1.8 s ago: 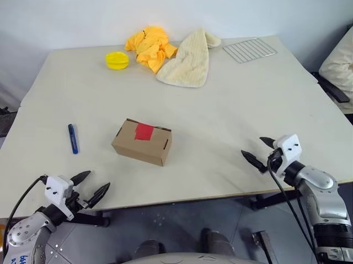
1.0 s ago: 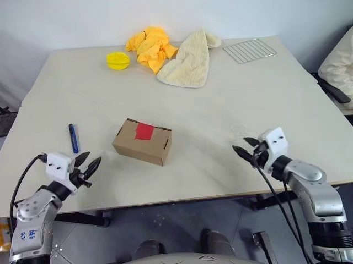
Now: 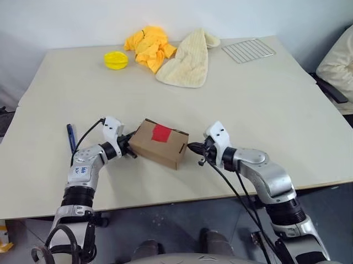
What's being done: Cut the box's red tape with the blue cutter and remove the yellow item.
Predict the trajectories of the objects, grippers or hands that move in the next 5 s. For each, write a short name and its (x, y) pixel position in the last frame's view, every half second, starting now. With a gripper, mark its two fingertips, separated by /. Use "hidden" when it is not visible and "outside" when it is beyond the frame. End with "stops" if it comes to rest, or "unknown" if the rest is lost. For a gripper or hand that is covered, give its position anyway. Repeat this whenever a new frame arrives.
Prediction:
cardboard box with red tape: (159, 144) (190, 144) (209, 144) (216, 147) stops
blue cutter: (72, 139) (84, 133) (84, 133) (84, 133) (85, 132) (84, 132) (81, 133) (80, 133) hidden (82, 132) (81, 132)
left gripper: (137, 131)/(138, 133) (170, 128)/(171, 130) (188, 128)/(189, 130) (195, 129)/(196, 131) (197, 129)/(198, 131) (197, 129)/(198, 131) (176, 118)/(179, 122) (128, 111)/(144, 113) (70, 114)/(99, 111) (62, 125)/(86, 121) (64, 132)/(84, 129)
right gripper: (187, 146)/(188, 144) (217, 148)/(218, 147) (236, 151)/(237, 149) (252, 158)/(253, 156) (244, 157)/(246, 156) (255, 162)/(256, 160) (265, 149)/(268, 145) (249, 134)/(257, 122) (227, 129)/(237, 111) (227, 131)/(236, 113) (227, 132)/(236, 113)

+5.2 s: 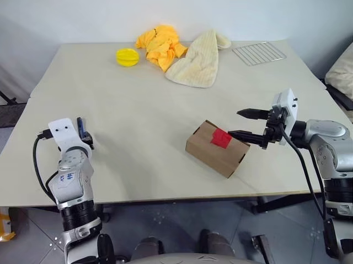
blue cutter: (81, 132) (79, 132) (79, 132) (77, 133) (73, 135) (78, 134) (81, 134) (83, 135) (81, 136) (79, 137) (90, 140)
left gripper: (68, 133)/(87, 131) (70, 137)/(84, 137) (70, 137)/(83, 136) (70, 139)/(81, 137) (72, 141)/(76, 141) (74, 142)/(79, 142) (72, 140)/(83, 140) (78, 139)/(93, 137) (78, 141)/(86, 139) (78, 142)/(83, 140) (89, 146)/(93, 146)

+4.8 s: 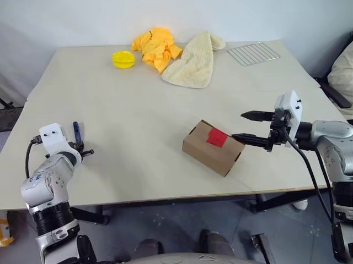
blue cutter: (78, 137) (109, 145) (127, 157) (146, 169) (156, 179) (156, 182) (156, 183) (156, 184) stops
left gripper: (77, 142)/(82, 141) (106, 151)/(109, 153) (122, 161)/(124, 163) (138, 170)/(139, 174) (147, 178)/(148, 183) (146, 181)/(147, 187) (146, 182)/(147, 187) (147, 183)/(148, 188) stops
right gripper: (231, 135)/(240, 115) (232, 135)/(242, 114) (212, 149)/(219, 135) (193, 164)/(197, 156) (177, 173)/(180, 170) (170, 178)/(173, 174) (166, 182)/(168, 178) (166, 178)/(168, 175) (167, 179)/(169, 175) (170, 181)/(170, 177) (169, 183)/(168, 178)

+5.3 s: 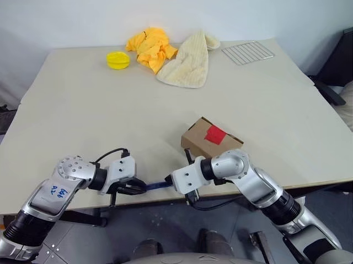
blue cutter: (155, 186) (155, 188) (155, 188) (157, 174) (161, 149) (165, 131) (167, 134) (166, 133) (174, 121) (218, 87) (239, 100)
left gripper: (146, 185)/(147, 191) (146, 186)/(147, 192) (146, 186)/(147, 192) (149, 173)/(149, 179) (153, 150)/(154, 155) (157, 132)/(159, 137) (161, 134)/(163, 139) (162, 133)/(164, 139) (159, 127)/(166, 138) (161, 125)/(173, 141) (200, 132)/(203, 137)
right gripper: (167, 184)/(165, 179) (168, 187)/(167, 183) (162, 189)/(160, 184) (162, 175)/(163, 168) (173, 148)/(179, 138) (179, 129)/(190, 116) (171, 135)/(179, 122) (173, 132)/(178, 123) (185, 119)/(187, 114) (231, 88)/(232, 83) (251, 102)/(252, 99)

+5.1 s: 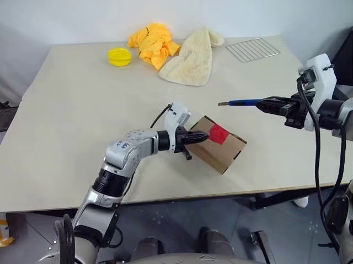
cardboard box with red tape: (215, 145) (216, 145) (217, 146) (219, 146) (218, 146) (213, 144) (210, 141) (212, 140) (214, 141) (213, 138) (213, 136)
blue cutter: (243, 103) (232, 113) (234, 120) (239, 126) (238, 127) (232, 124) (226, 119) (227, 121) (231, 123) (228, 119) (227, 117)
right gripper: (255, 105)/(256, 102) (245, 115)/(246, 112) (246, 123)/(248, 119) (249, 130)/(252, 126) (248, 131)/(251, 127) (241, 127)/(244, 123) (235, 122)/(238, 118) (238, 126)/(241, 122) (246, 131)/(249, 126) (242, 126)/(245, 121) (243, 125)/(246, 119)

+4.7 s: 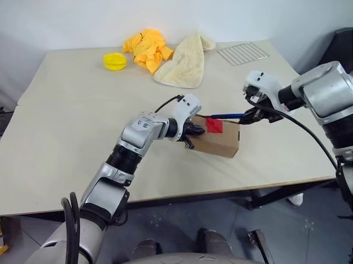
blue cutter: (224, 116) (229, 118) (232, 118) (226, 101) (228, 99) (226, 104) (221, 116) (229, 116) (231, 114) (227, 112) (224, 111)
right gripper: (238, 123)/(241, 118) (245, 126)/(249, 120) (250, 126)/(253, 120) (242, 112)/(245, 105) (238, 112)/(242, 107) (233, 118)/(238, 114) (231, 128)/(235, 123) (242, 126)/(245, 121) (247, 121)/(250, 116) (244, 118)/(246, 112) (242, 117)/(244, 111)

